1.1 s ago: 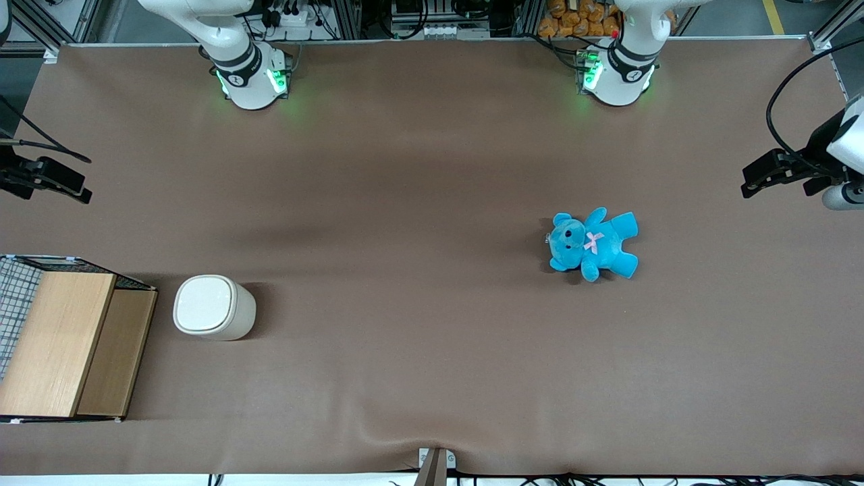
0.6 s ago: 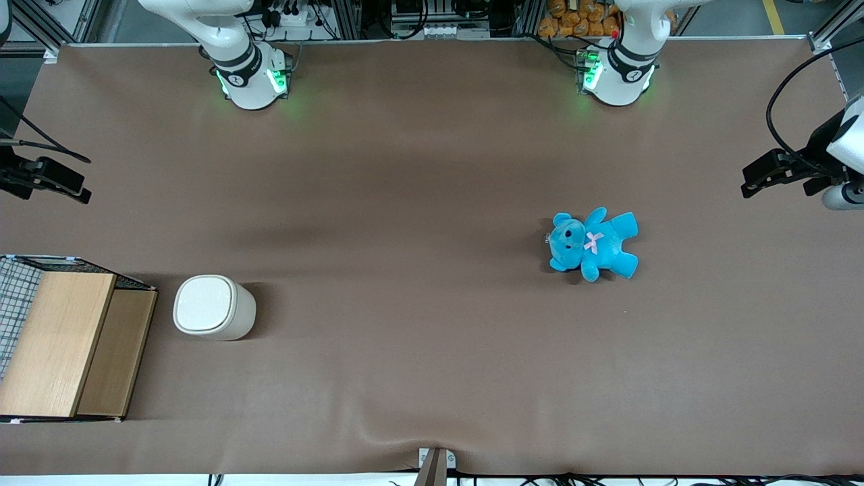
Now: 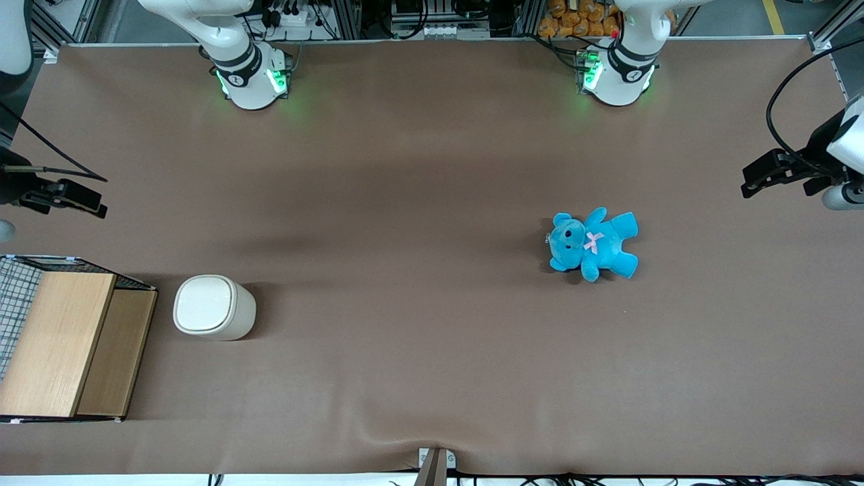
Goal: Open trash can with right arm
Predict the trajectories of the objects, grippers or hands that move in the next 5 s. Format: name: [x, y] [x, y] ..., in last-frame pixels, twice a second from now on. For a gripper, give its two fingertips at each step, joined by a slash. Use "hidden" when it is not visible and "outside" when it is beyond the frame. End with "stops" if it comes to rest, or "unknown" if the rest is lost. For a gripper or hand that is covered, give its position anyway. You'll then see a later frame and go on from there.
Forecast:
gripper: [52, 209]/[103, 213] [86, 237]/[107, 238] [124, 284]/[124, 284] [149, 303]/[149, 303] [163, 311]/[163, 311] [170, 312]/[170, 312] [180, 309]/[180, 309] [181, 309]/[181, 309] [181, 311]/[181, 311] [179, 299]/[179, 299] [165, 293]/[173, 294]

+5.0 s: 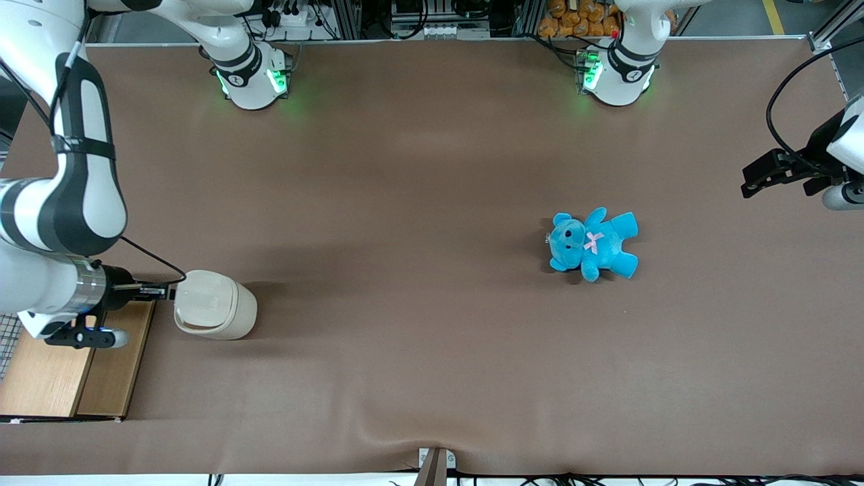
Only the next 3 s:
gripper: [167, 294]/[173, 294] [131, 285]/[167, 286] [83, 263]/[129, 264] [21, 229]/[74, 232] [14, 197]/[66, 201] stops

